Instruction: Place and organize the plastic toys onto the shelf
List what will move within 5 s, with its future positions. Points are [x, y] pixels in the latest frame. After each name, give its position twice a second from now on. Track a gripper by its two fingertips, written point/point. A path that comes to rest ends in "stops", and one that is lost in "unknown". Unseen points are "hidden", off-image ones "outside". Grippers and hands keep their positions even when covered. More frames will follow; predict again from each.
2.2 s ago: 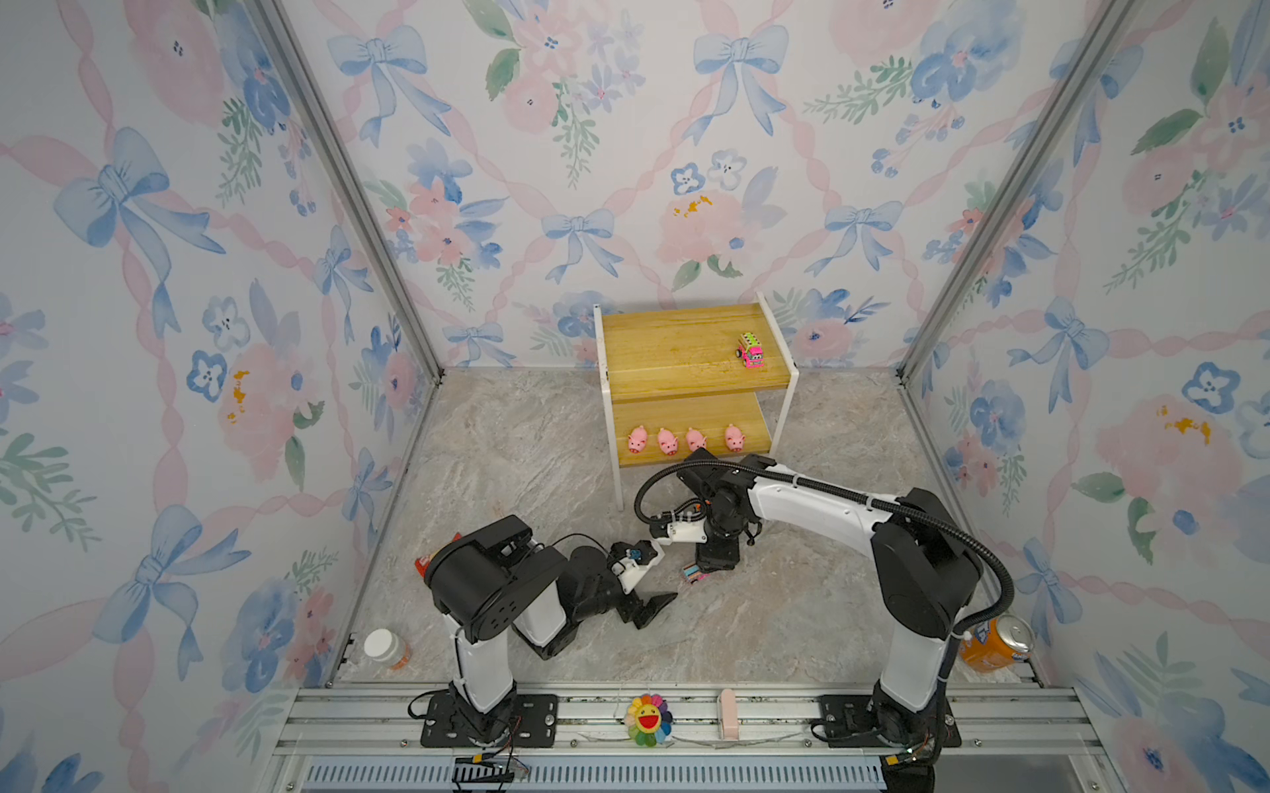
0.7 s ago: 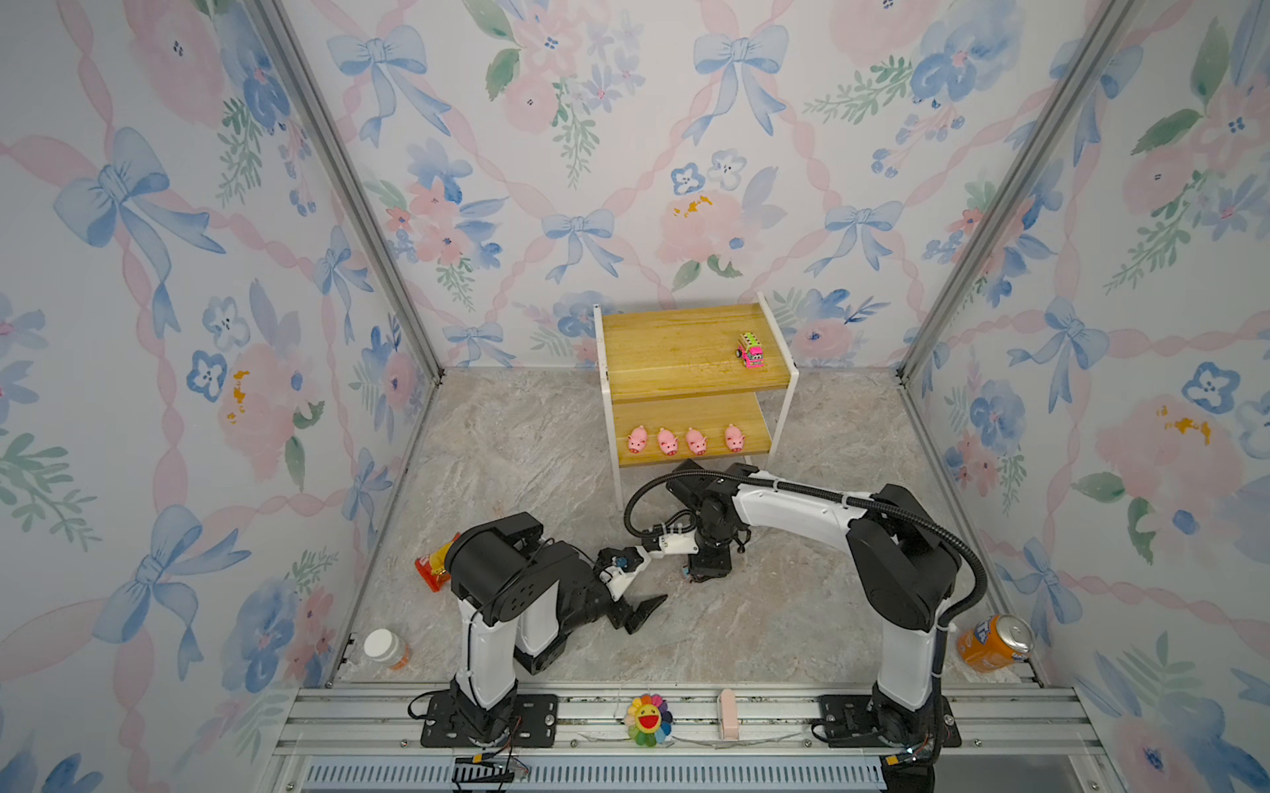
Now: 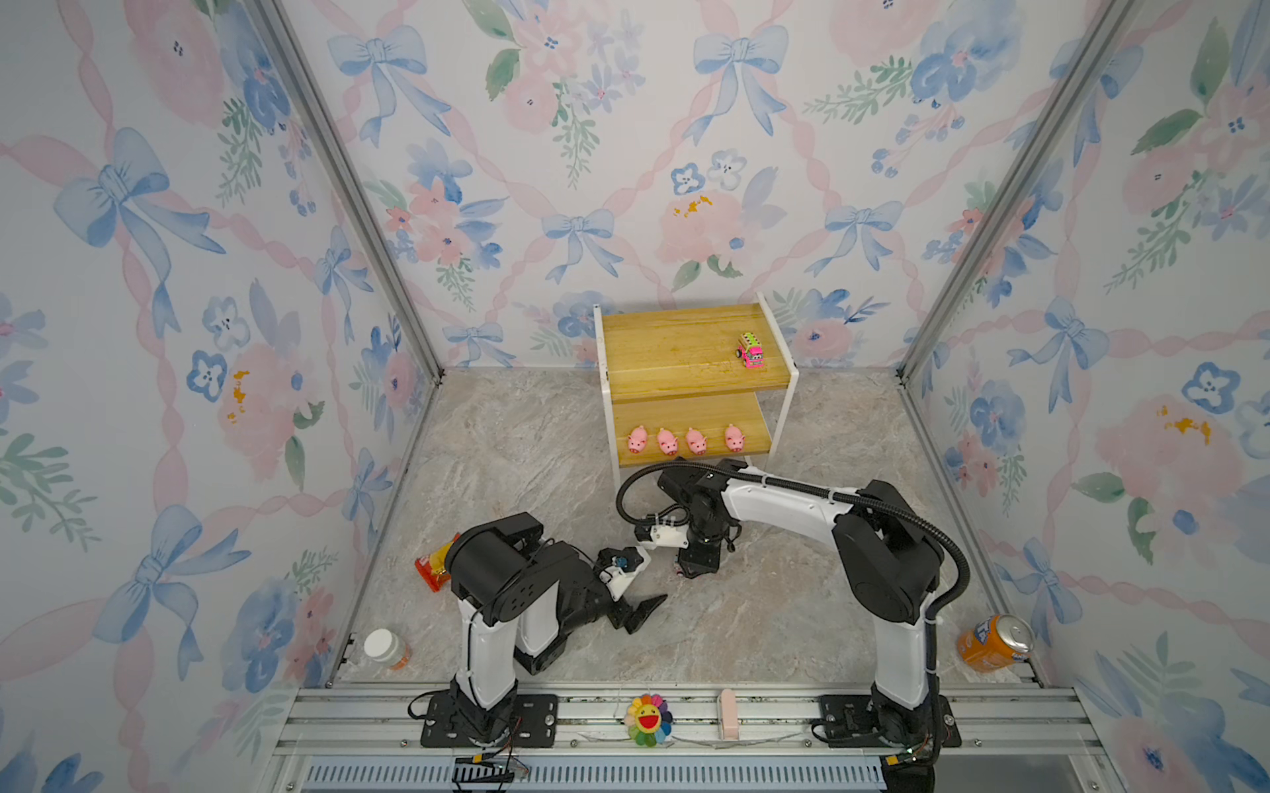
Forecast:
pink and teal toy truck: [689, 571] hidden hidden hidden hidden hidden hidden hidden [720, 353] stops
robot's right gripper: [688, 576]/[689, 565] [679, 560]/[683, 546] [685, 483]/[692, 468] [725, 381]/[739, 374] [728, 347]/[743, 342] [719, 349]/[734, 346] [713, 356]/[727, 353] stops

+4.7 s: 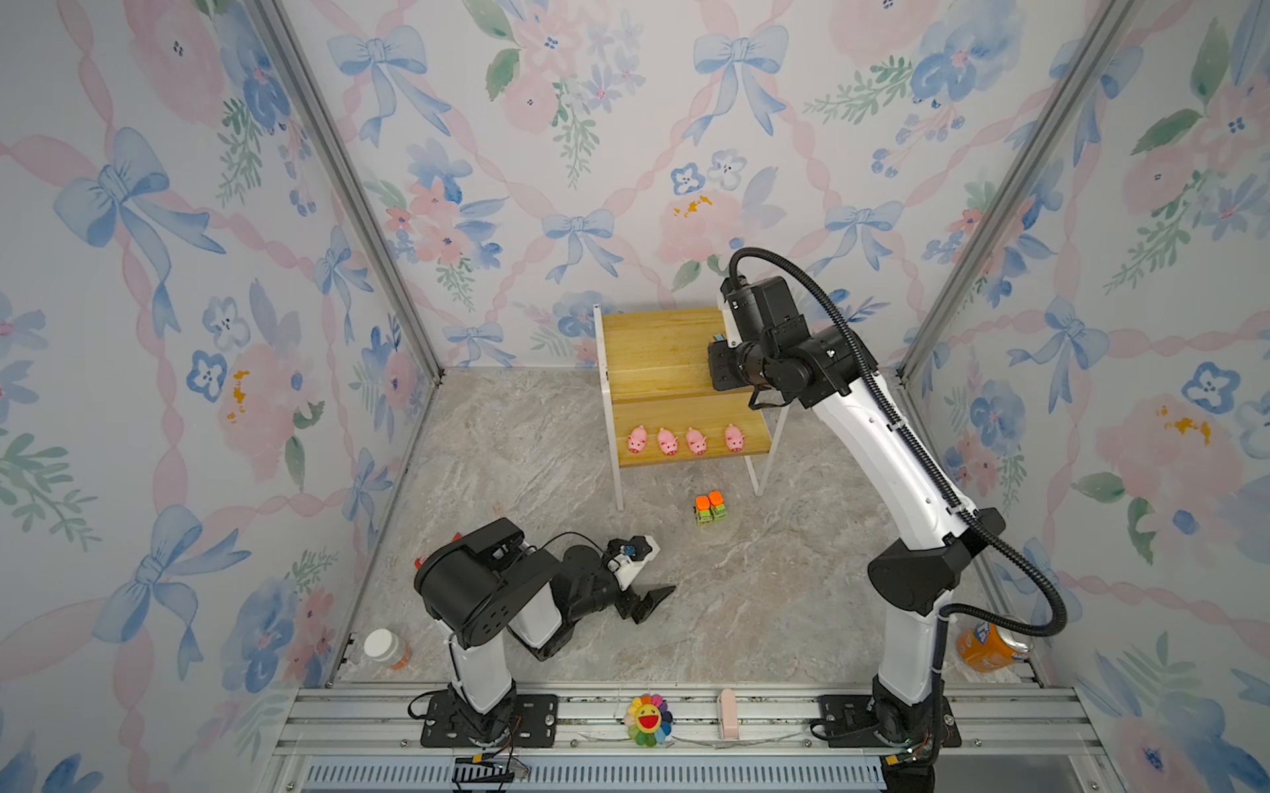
robot's right gripper: [712, 359]/[734, 355] [710, 362]/[731, 358] [715, 363]/[742, 357] [756, 439]/[786, 429] [730, 520]/[755, 514] [714, 514]/[736, 508] [710, 517]/[729, 511] [716, 523]/[734, 518] [713, 517]/[731, 512] stops

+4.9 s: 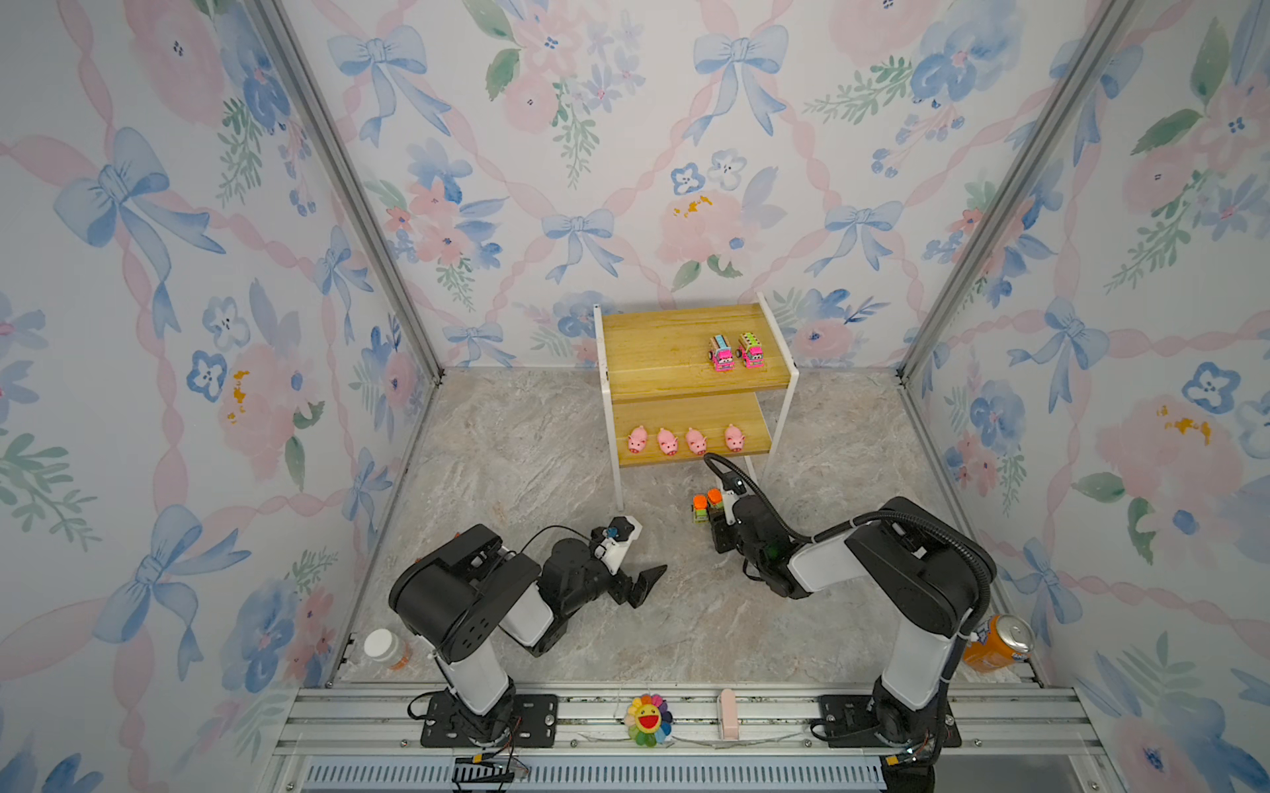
orange and green toy truck: [714, 502] [714, 502] [716, 518] [716, 503] [710, 441] [688, 374] [679, 354] stops
robot's right gripper: [709, 512]/[727, 505] [709, 510]/[720, 506] [708, 530]/[720, 525] [717, 538]/[729, 532] [706, 459]/[720, 451] [679, 378]/[694, 373] [671, 366]/[686, 363] [677, 361]/[692, 358] [671, 363]/[686, 361] [667, 364]/[685, 361] [667, 372]/[700, 365]

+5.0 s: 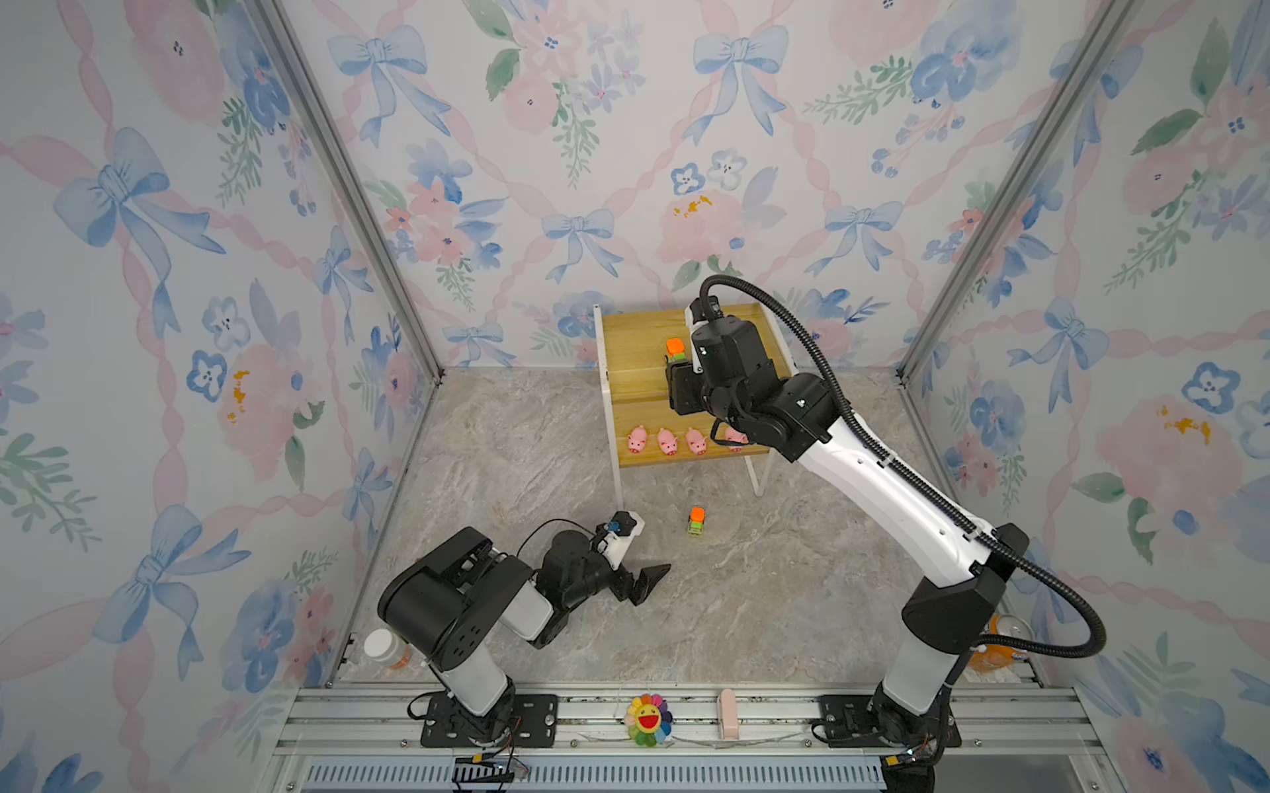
orange and green toy truck: [696, 519] [696, 519] [696, 519] hidden hidden hidden hidden hidden [681, 436] [645, 385] [634, 357]
robot's right gripper: [667, 372]/[700, 365] [730, 471]/[766, 459] [704, 540]/[739, 529] [681, 541]/[714, 532] [679, 534]/[711, 527] [678, 525]/[706, 521] [687, 524]/[699, 522] [686, 537]/[698, 532] [675, 437]/[690, 431] [631, 376]/[646, 372] [625, 359]/[640, 356]

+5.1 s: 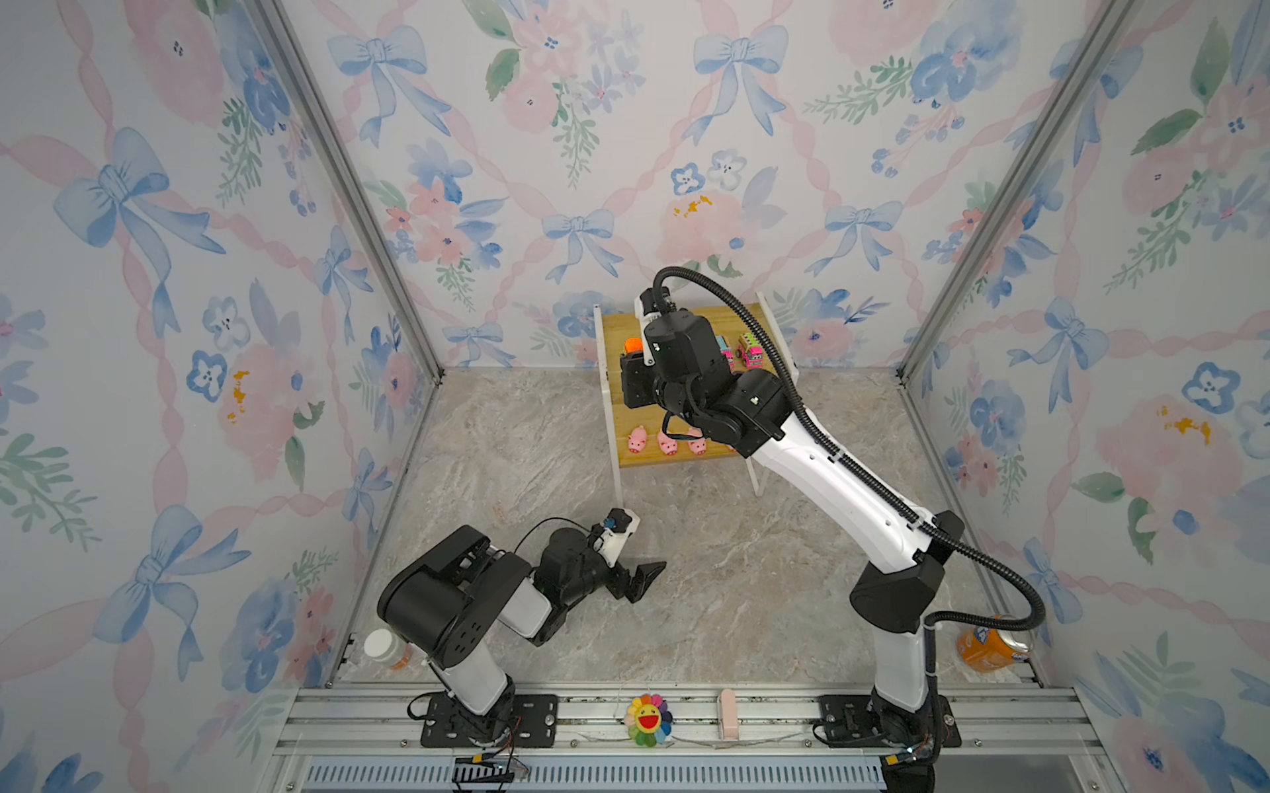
robot's left gripper: [633, 534]/[664, 566] [634, 533]/[665, 565] [634, 534]/[665, 566] [635, 532]/[665, 565] [635, 532]/[665, 565] [634, 531]/[665, 563] [617, 469]/[657, 504] [506, 461]/[558, 473] [498, 484]/[546, 493] [490, 479]/[539, 483] [504, 481]/[551, 485]
robot's right gripper: [625, 359]/[640, 356] [623, 360]/[638, 358] [622, 359]/[637, 357] [618, 361]/[639, 358] [623, 367]/[654, 362] [670, 399]/[704, 387] [871, 441]/[914, 442] [836, 501]/[867, 502] [820, 474]/[853, 474] stops

